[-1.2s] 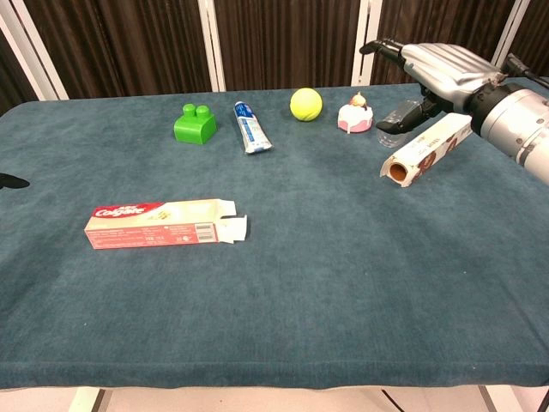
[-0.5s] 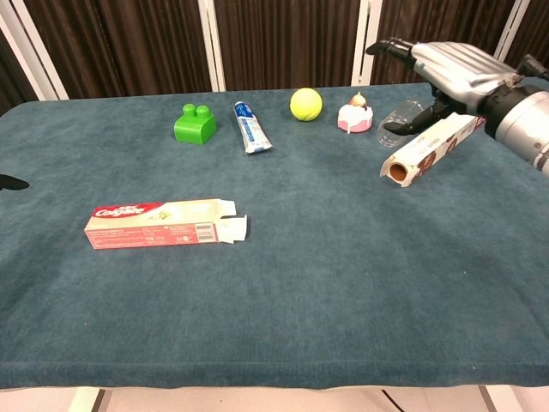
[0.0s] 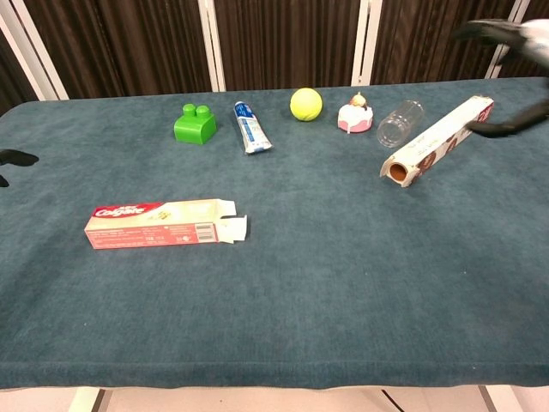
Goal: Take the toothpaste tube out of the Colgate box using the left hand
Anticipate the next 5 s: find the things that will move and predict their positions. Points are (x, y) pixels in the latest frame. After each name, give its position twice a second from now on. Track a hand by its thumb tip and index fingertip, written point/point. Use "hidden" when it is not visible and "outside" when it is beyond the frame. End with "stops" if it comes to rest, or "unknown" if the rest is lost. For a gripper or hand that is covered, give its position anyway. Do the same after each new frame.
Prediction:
red Colgate box: (163, 223) (163, 223) (163, 223) (163, 223) (163, 223) (150, 218) (94, 190) (39, 151) (13, 107) (44, 146) (93, 230)
left robot hand: (0, 233)/(39, 160) (34, 235)/(80, 158) (95, 238)/(129, 179) (99, 241)/(127, 190) (101, 248)/(121, 208) (85, 234)/(104, 194) (29, 192)/(49, 152) outside outside (0, 187)/(26, 140) (20, 235)/(48, 191)

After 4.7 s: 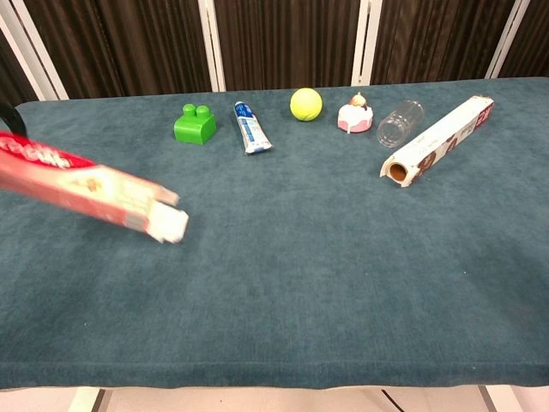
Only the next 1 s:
red Colgate box: (70, 185) (109, 259) (114, 262)
left robot hand: (0, 187)/(26, 140) (33, 267)/(63, 225) (9, 226)/(24, 164)

